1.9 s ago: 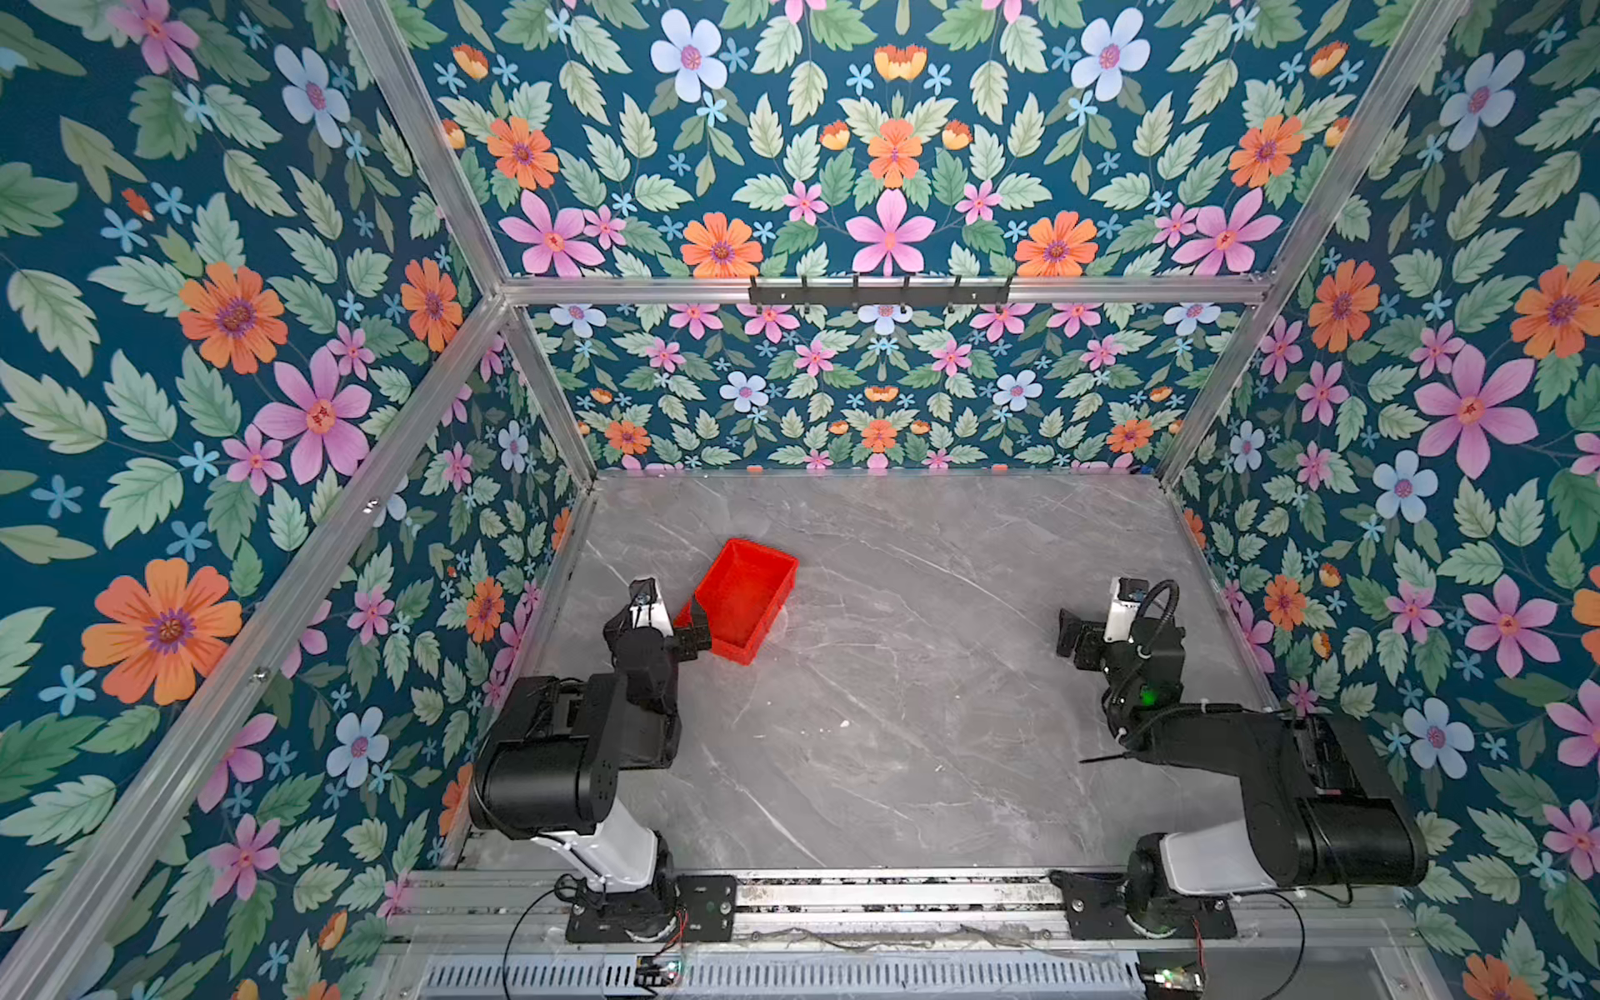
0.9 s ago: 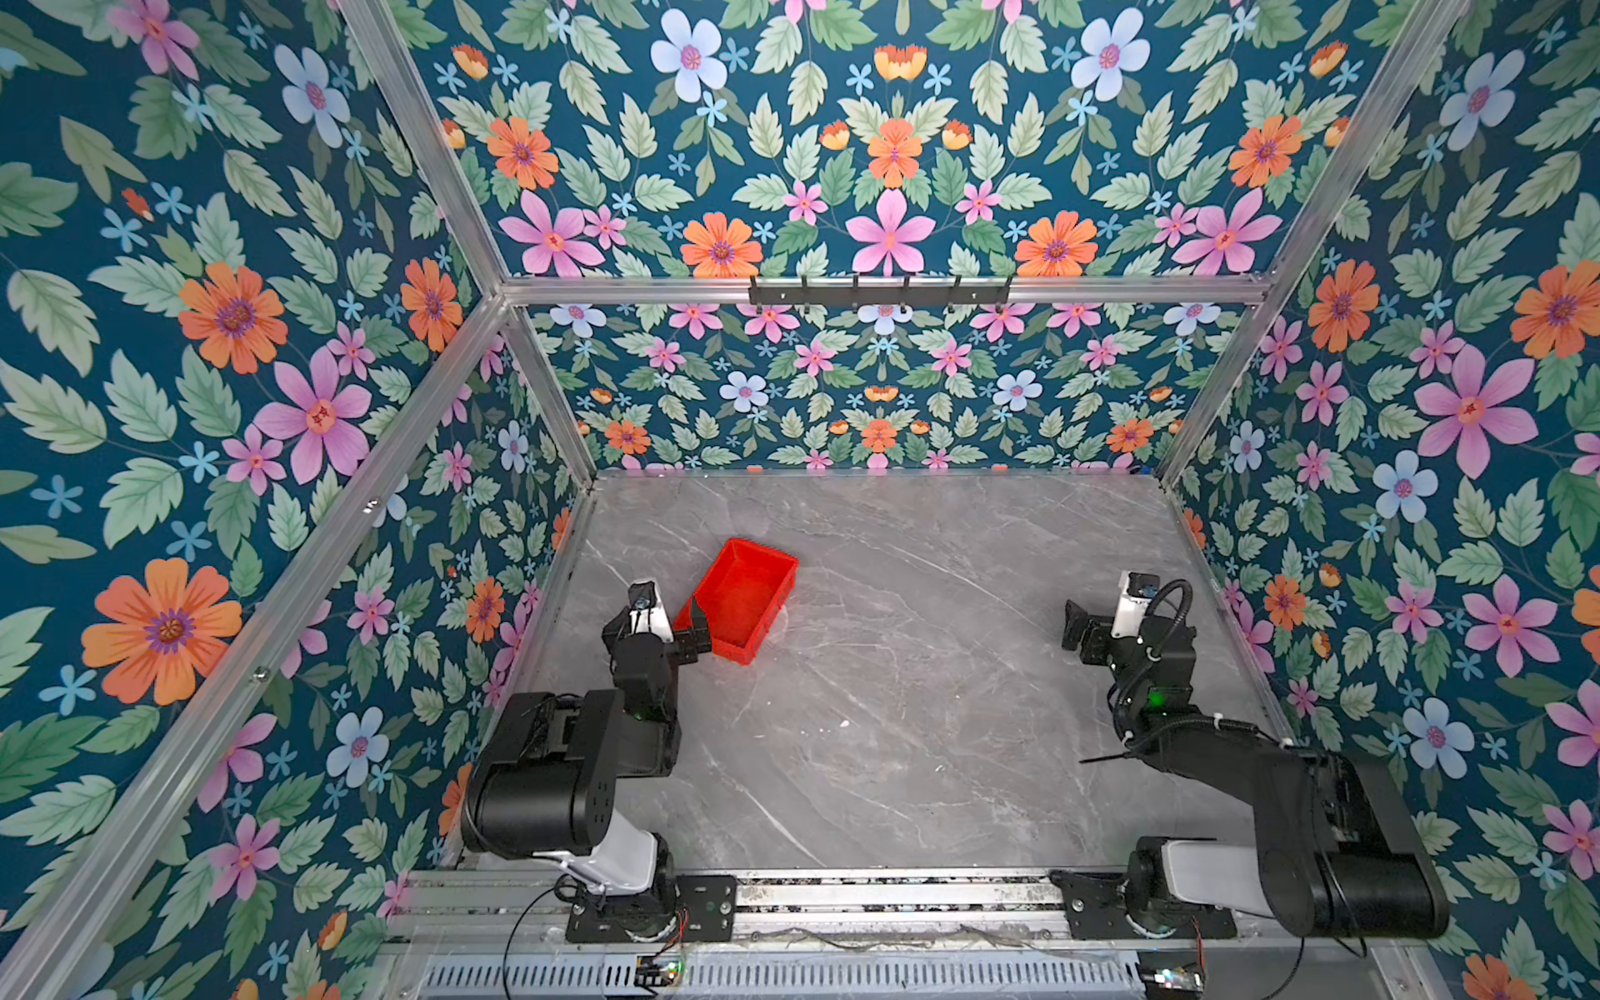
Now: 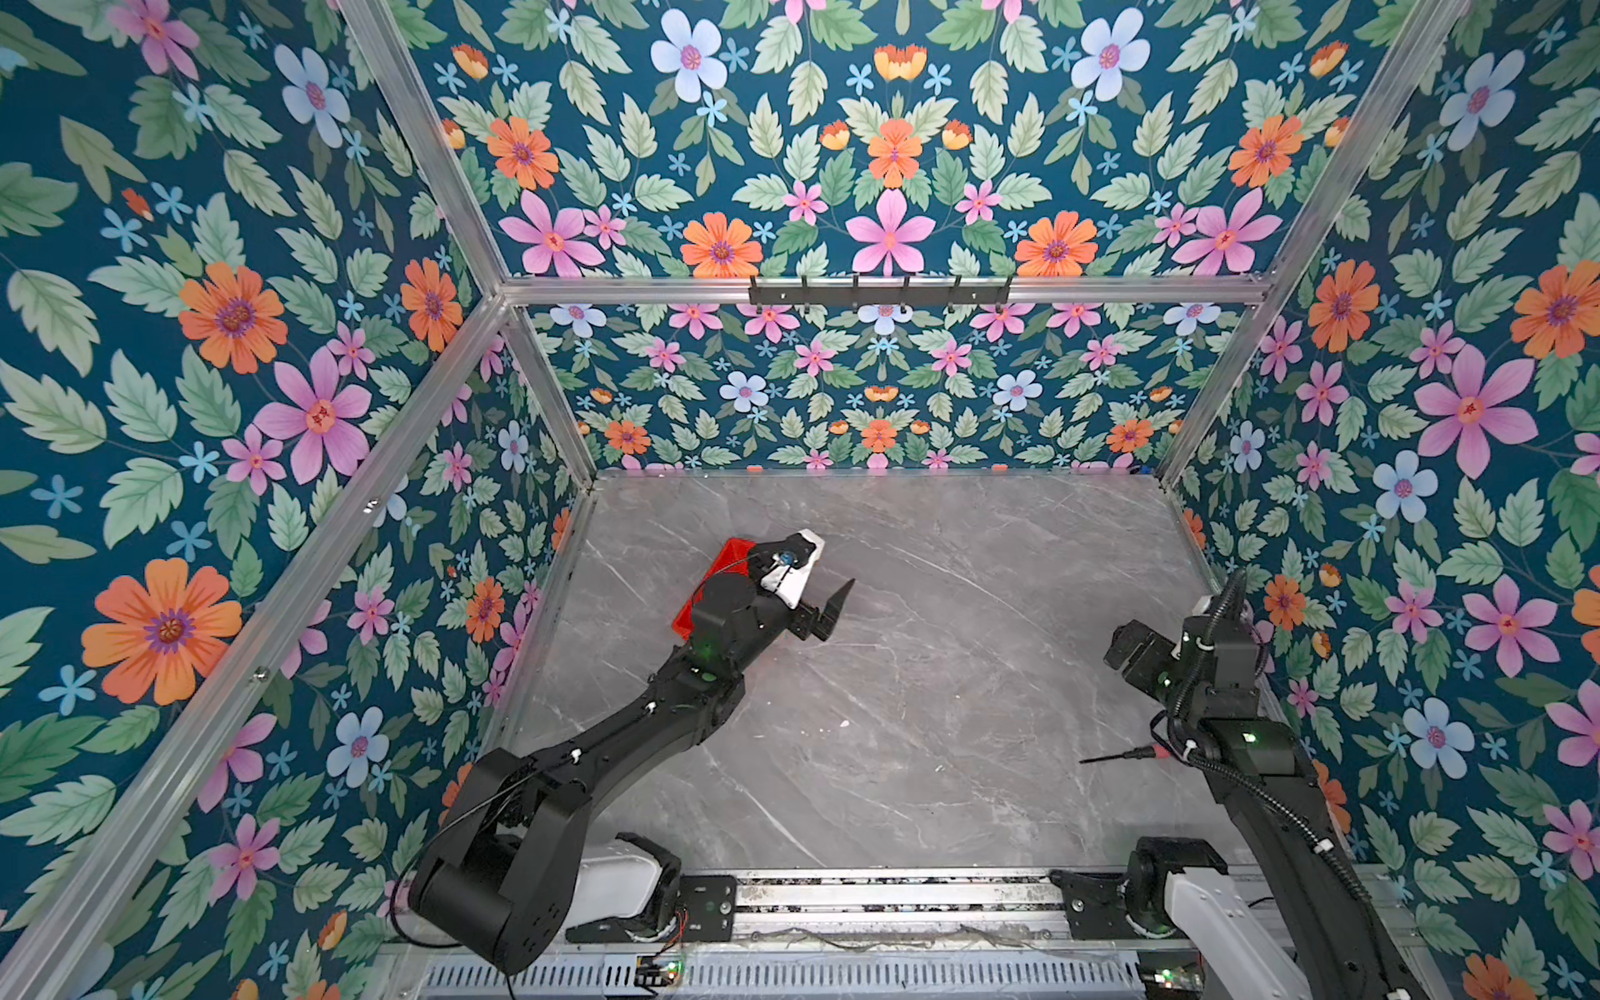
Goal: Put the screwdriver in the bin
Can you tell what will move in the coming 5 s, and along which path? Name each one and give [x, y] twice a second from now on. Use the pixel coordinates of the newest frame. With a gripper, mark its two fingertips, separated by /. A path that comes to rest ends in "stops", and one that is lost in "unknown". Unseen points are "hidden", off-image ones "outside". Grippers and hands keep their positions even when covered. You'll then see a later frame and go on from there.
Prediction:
screwdriver with red and black handle: [1140, 752] [1140, 752] [1140, 752] [1140, 752] [1149, 763] [1152, 744] [1104, 677] [1044, 617] [995, 586] [967, 586] [963, 586]
left gripper: [795, 537]/[855, 580] [943, 590]/[975, 652] [982, 642]/[1005, 701] [997, 666]/[1017, 721] [990, 673]/[1009, 728] [984, 663]/[1005, 718] [960, 634]/[998, 677] [942, 612]/[983, 651] [943, 600]/[978, 633] [957, 600]/[977, 620] [962, 601]/[969, 610]
right gripper: [1105, 662]/[1120, 625] [1095, 692]/[1123, 655] [1146, 745]/[1132, 700] [1166, 766]/[1141, 723] [1166, 769]/[1151, 744] [1163, 747]/[1155, 735] [1110, 674]/[1102, 662] [1046, 610]/[1040, 598] [993, 578]/[988, 565] [963, 575]/[958, 564] [960, 575]/[955, 565]

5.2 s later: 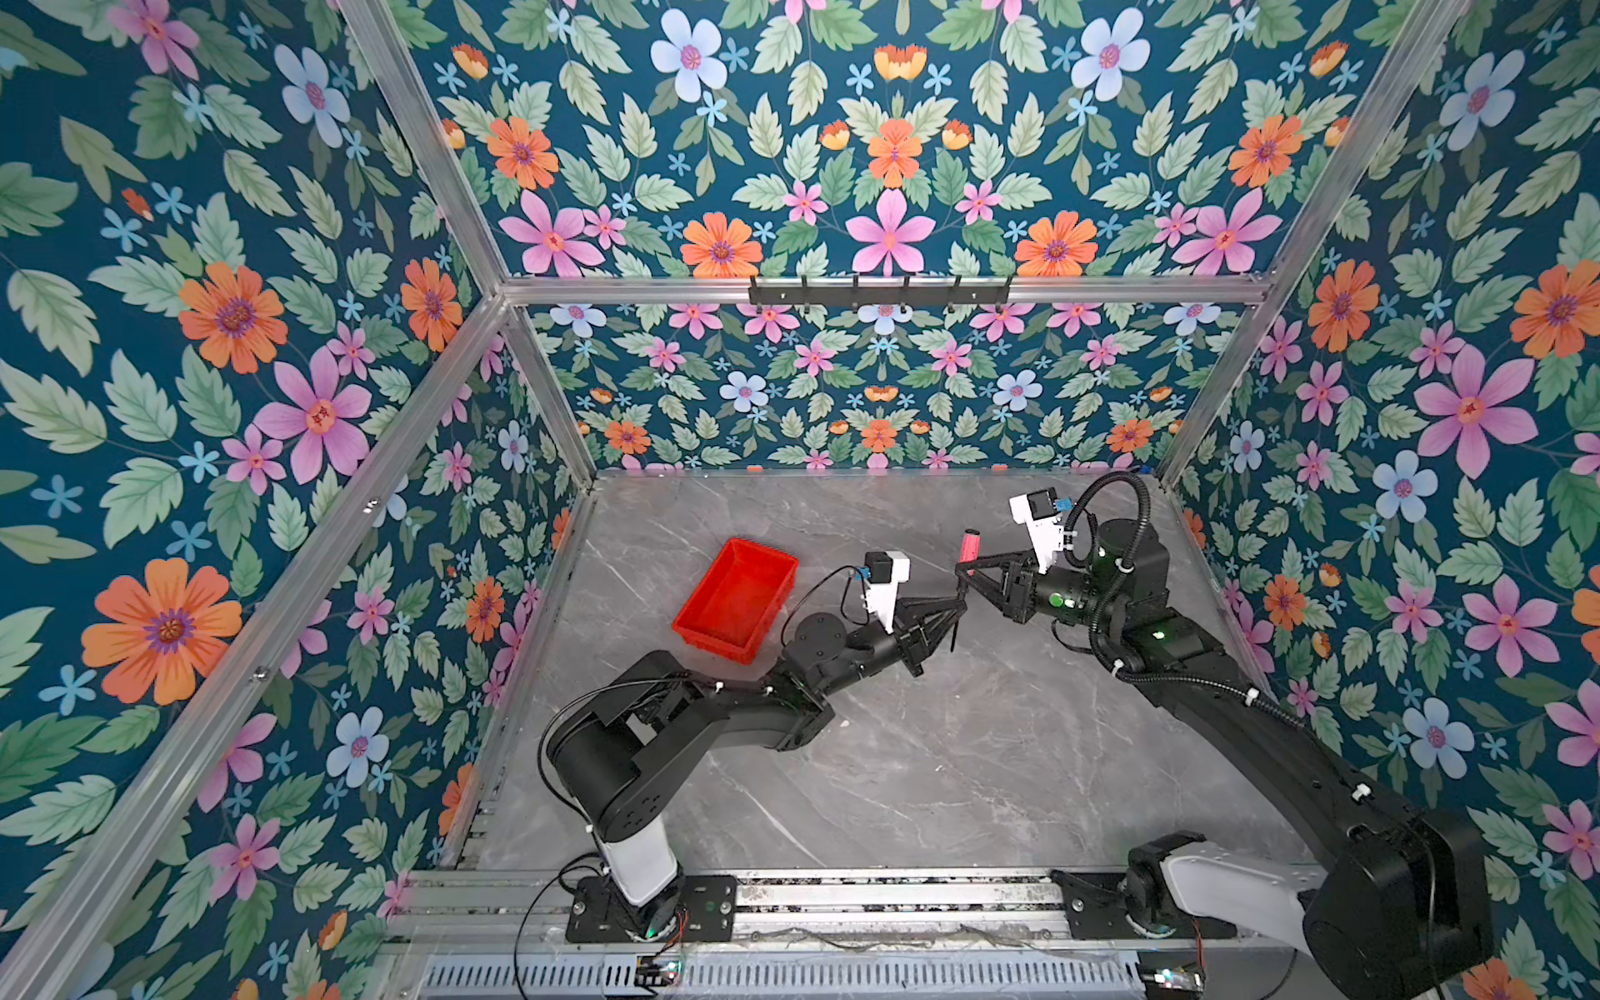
screwdriver with red and black handle: [963, 585] [963, 586] [945, 582] [877, 569] [786, 564] [743, 577] hidden hidden [737, 600] stops
left gripper: [963, 600]/[968, 607] [963, 599]/[969, 607] [945, 593]/[950, 601] [875, 582]/[881, 589] [781, 579]/[790, 584] [737, 600]/[747, 602] [734, 608]/[746, 611] [724, 599]/[753, 602] [695, 580]/[755, 582] [663, 602]/[737, 607] [639, 615]/[715, 615]
right gripper: [960, 575]/[955, 565] [961, 577]/[956, 562] [958, 586]/[966, 563] [925, 602]/[959, 568] [860, 626]/[898, 575] [842, 631]/[881, 578] [848, 635]/[886, 580] [856, 632]/[896, 578] [922, 605]/[970, 571] [1029, 630]/[1053, 600] [1061, 659]/[1066, 620]

